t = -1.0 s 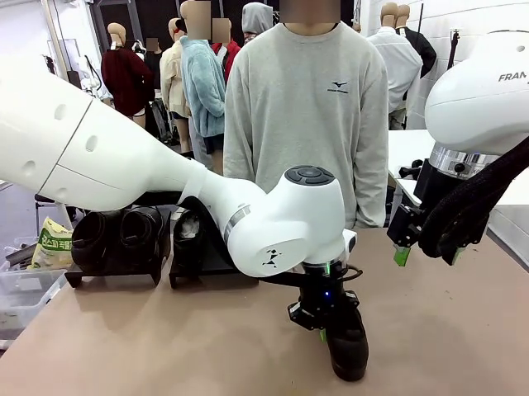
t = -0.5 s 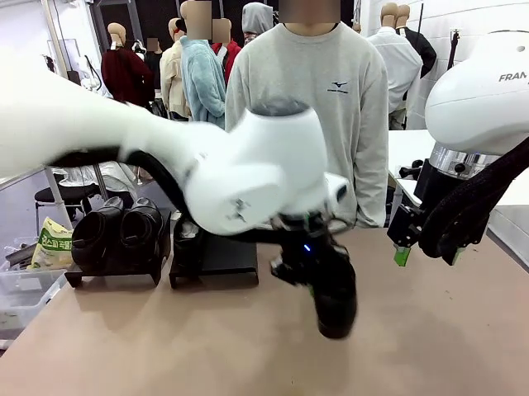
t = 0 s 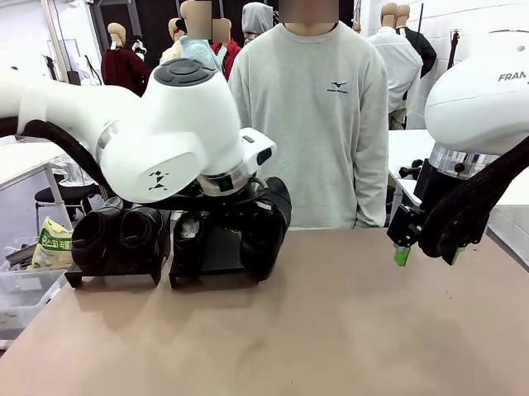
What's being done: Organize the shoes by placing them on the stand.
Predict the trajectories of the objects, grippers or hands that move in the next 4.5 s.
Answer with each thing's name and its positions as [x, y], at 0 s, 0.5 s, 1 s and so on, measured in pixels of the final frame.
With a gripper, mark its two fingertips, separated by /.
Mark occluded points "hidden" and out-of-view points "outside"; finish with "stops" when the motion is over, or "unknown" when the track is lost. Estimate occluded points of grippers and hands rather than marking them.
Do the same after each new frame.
black shoe: [266, 229] [268, 236] [255, 229] [243, 222] [231, 215] [233, 219] [236, 224] stops
robot's left gripper: [249, 238]/[248, 238] [248, 244]/[247, 244] [215, 213]/[214, 213] [220, 226]/[219, 226] [220, 224]/[218, 224] [225, 231]/[223, 231] [226, 233]/[225, 234] [228, 234]/[221, 236] [235, 226]/[212, 231] [244, 212]/[209, 219]

